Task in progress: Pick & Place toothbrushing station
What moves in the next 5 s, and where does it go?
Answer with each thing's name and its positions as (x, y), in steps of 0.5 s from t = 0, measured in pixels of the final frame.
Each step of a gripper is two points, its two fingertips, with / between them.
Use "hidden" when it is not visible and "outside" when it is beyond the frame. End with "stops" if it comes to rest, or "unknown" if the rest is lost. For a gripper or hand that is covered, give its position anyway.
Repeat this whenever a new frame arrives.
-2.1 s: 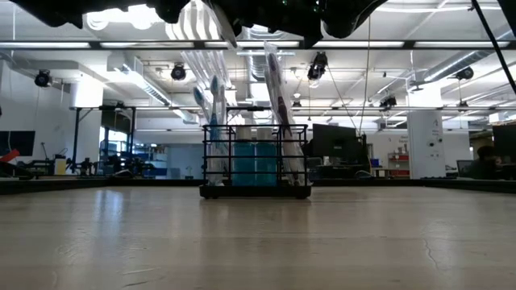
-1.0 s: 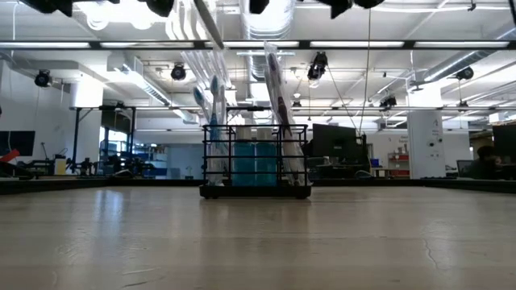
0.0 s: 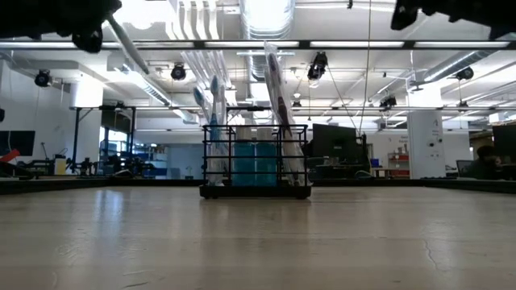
green toothbrush in clear wrapper: (113, 16) (114, 59) (112, 53) (137, 12) (191, 34) (216, 66) (224, 101) (228, 118) stops
light blue wrapped toothbrush: (213, 133) (213, 133) (213, 133) (213, 133) (213, 133) (213, 133) (216, 133) (220, 133) (223, 133) (225, 133) (228, 132)
robot's left gripper: (121, 9)/(120, 8) (120, 46)/(118, 45) (120, 48)/(119, 47) outside (205, 14)/(204, 12) (228, 48)/(228, 47) (238, 85)/(238, 84) (247, 116)/(247, 116) (242, 113)/(241, 110) (243, 97)/(238, 86) (235, 79)/(229, 66)
robot's right gripper: outside (400, 9)/(399, 10) (400, 45)/(399, 45) (400, 43)/(400, 43) (399, 44)/(399, 45) stops

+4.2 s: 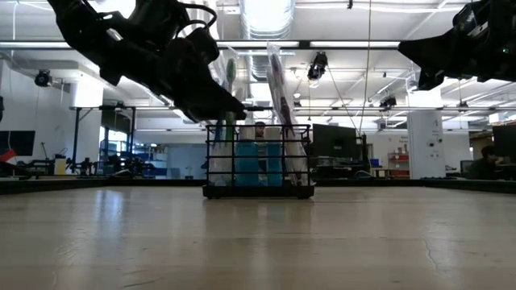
light blue wrapped toothbrush: (223, 133) (226, 133) (229, 132) (231, 132) (230, 132) (229, 132) (230, 130) (232, 124) (234, 116) stops
robot's left gripper: (244, 111)/(241, 105) (238, 88)/(233, 75) (240, 87)/(234, 75) (244, 53)/(224, 44) (252, 26)/(237, 17) (247, 16)/(236, 6) (247, 17)/(230, 6) (260, 35)/(235, 14) (254, 11)/outside (261, 23)/outside (268, 27)/outside
robot's right gripper: (398, 46)/(398, 47) (398, 48)/(398, 48) (398, 47)/(398, 48) (398, 48)/(398, 48) (398, 48)/(398, 48) (398, 49)/(398, 50) (398, 49)/(398, 49) (398, 49)/(398, 50) (398, 49)/(398, 50) (387, 46)/(387, 47) (341, 47)/(341, 48)

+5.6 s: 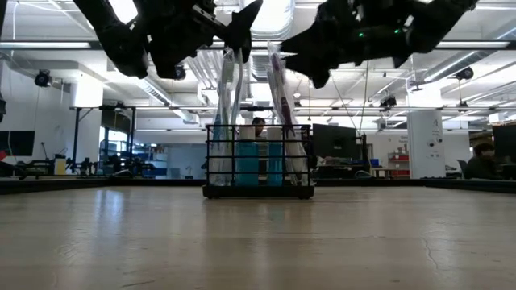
light blue wrapped toothbrush: (236, 105) (237, 105) (237, 106) (237, 108) (237, 111) (236, 113) (236, 116) (236, 119) (236, 120) (235, 119) (231, 125)
robot's left gripper: outside outside (256, 0)/outside (257, 0)/outside outside (258, 5)/outside outside (253, 20)/(253, 20) (248, 45)/(247, 45) (242, 67)/(242, 66) (240, 68)/(240, 68)
robot's right gripper: (279, 47)/(278, 61) (248, 54)/(248, 67) (233, 68)/(235, 78) (236, 76)/(236, 76) (237, 78)/(237, 79) (237, 78)/(237, 79) (237, 77)/(238, 81) (238, 73)/(237, 83) (237, 70)/(237, 82) (239, 64)/(238, 76) (240, 62)/(239, 74)

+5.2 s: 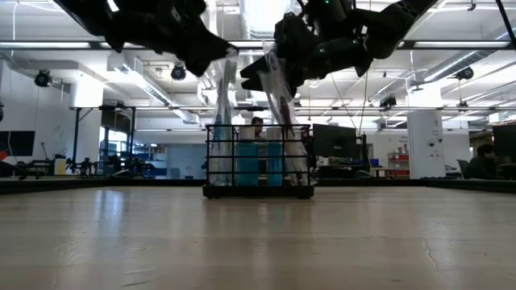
robot's left gripper: (235, 48)/(235, 48) (219, 23)/(219, 22) outside outside (173, 9)/(172, 8) (134, 9)/(134, 9) (140, 40)/(140, 40) (138, 58)/(138, 58) (137, 76)/(137, 76) (137, 76)/(137, 76) (137, 80)/(136, 79)
robot's right gripper: (241, 73)/(242, 84) (238, 60)/(238, 70) (213, 58)/(215, 66) (212, 50)/(213, 60) outside outside outside (402, 37)/(402, 37) (398, 61)/(398, 62) stops

